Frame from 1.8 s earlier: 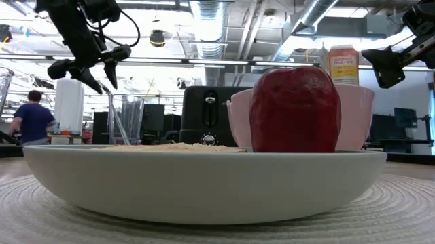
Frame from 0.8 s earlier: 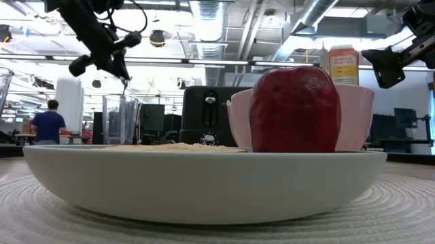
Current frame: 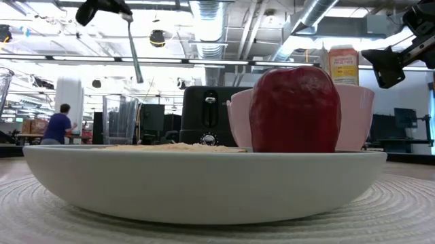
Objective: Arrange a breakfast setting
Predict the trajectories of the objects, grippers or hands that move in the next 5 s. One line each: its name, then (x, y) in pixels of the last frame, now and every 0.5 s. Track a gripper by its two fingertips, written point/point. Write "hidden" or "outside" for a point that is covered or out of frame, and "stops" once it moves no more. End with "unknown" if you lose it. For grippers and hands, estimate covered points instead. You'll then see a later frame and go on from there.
metal spoon: (133, 47) (145, 36) (161, 32) (167, 36) (166, 43) (164, 61) (162, 89) (154, 118) hidden hidden hidden
white deep plate: (205, 183) (205, 183) (205, 183) (205, 183) (205, 183) (205, 183) (205, 183) (205, 183) (193, 150) (181, 120) (209, 187)
red apple: (295, 119) (295, 119) (295, 119) (295, 119) (295, 119) (295, 119) (295, 119) (295, 119) hidden hidden (260, 132)
slice of bread: (171, 150) (171, 150) (171, 150) (171, 150) (171, 150) (171, 150) (171, 150) (171, 150) hidden hidden (162, 150)
robot's left gripper: (131, 18)/(131, 18) outside outside outside outside (134, 29)/(133, 29) (122, 61)/(122, 61) (110, 104)/(109, 104) (124, 121)/(124, 122) (120, 151)/(106, 159) (120, 151)/(103, 158)

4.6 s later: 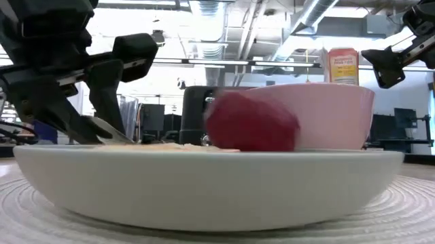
red apple: (252, 127) (262, 134) stops
robot's left gripper: (124, 146)/(109, 155) (117, 154)/(100, 161) (114, 90)/(97, 92) outside outside (6, 4)/outside (19, 38)/outside (23, 58)/(2, 55) (27, 30)/(7, 25) (52, 23)/(37, 18) (84, 37)/(74, 34)
robot's right gripper: (427, 9)/(369, 58) (427, 9)/(369, 58) (427, 9)/(369, 58) (427, 9)/(369, 58) (427, 9)/(369, 58) (427, 9)/(369, 58) (427, 9)/(369, 58) (427, 9)/(369, 57) (427, 9)/(369, 58) (410, 17)/(362, 61) (362, 43)/(342, 75)

